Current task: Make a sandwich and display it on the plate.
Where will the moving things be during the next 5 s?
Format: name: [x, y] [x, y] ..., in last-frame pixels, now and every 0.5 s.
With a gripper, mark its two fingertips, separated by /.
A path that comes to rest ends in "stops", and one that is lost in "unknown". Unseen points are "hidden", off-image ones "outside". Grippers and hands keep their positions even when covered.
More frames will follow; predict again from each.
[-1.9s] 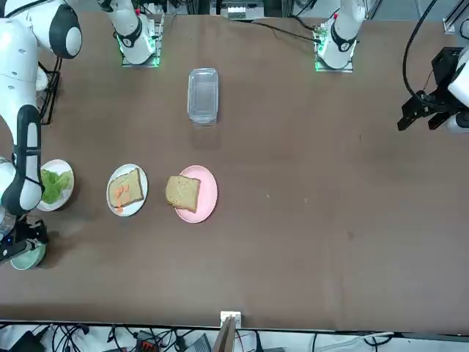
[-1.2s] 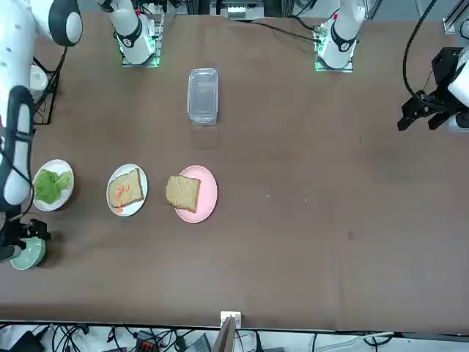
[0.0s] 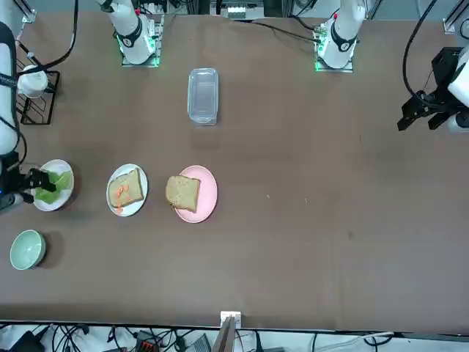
green lettuce leaf: [51, 186] [51, 186] [51, 186] [51, 186] [51, 186] [51, 186] [51, 186] [46, 185] [34, 183] [49, 183] [81, 188]
left gripper: [55, 189]/[33, 202] [50, 177]/[29, 190] [50, 171]/[30, 184] [55, 170]/[36, 183] [55, 172]/[38, 184] [53, 175]/[40, 184] [50, 178]/[42, 184] [43, 179]/[37, 184] [30, 178]/[24, 183] [44, 178]/[39, 183] [76, 181]/[71, 186]

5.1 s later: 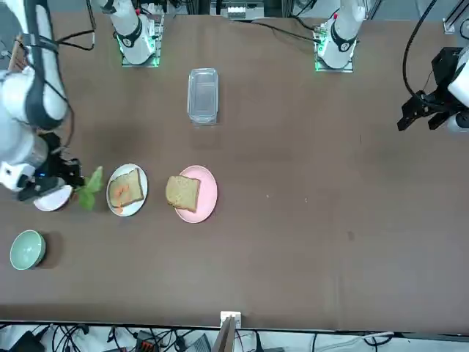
green lettuce leaf: [89, 189] [109, 189] [121, 190] stops
left gripper: [84, 182]/[80, 186] [105, 182]/[101, 186] [117, 183]/[113, 187] [119, 183]/[115, 187] [120, 182]/[114, 188] [122, 181]/[108, 190] [117, 176]/[97, 188] [140, 173]/[120, 185] [166, 181]/[148, 189] [178, 185]/[160, 190] [178, 186]/[162, 191]

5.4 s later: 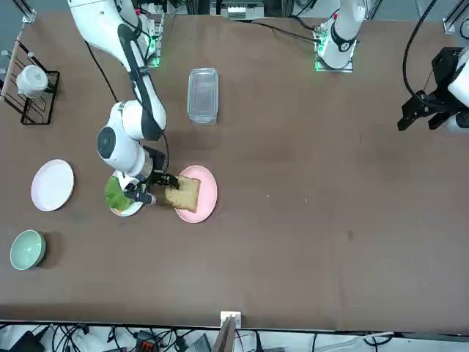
plain bread slice: [183, 194] [183, 194] [183, 194] [182, 194] [181, 194] [169, 190] [147, 186] [131, 184] [126, 182] [120, 180] [119, 179]
left gripper: [179, 187]/[163, 191] [178, 188]/[167, 191] [177, 189]/[172, 191] [176, 189]/[172, 190] [174, 187]/[170, 189] [161, 183]/[158, 184] [138, 179]/[134, 181] [121, 177]/[118, 180] [115, 177]/[111, 179] [108, 176]/[105, 179] [107, 176]/[104, 179]

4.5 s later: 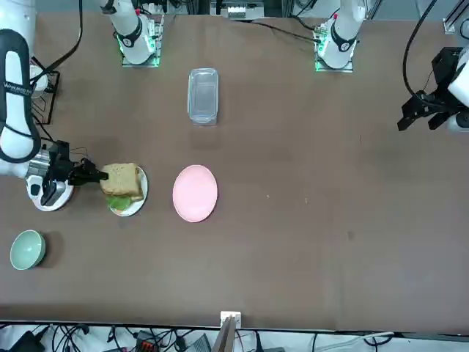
left gripper: [108, 176]/[105, 179] [107, 176]/[104, 179] [109, 176]/[106, 179] [108, 177]/[104, 182] [107, 178]/[100, 187] [106, 180]/[95, 192] [82, 179]/[64, 192] [58, 179]/[32, 191] [49, 153]/[19, 160] [54, 125]/[21, 127] [62, 100]/[31, 100]

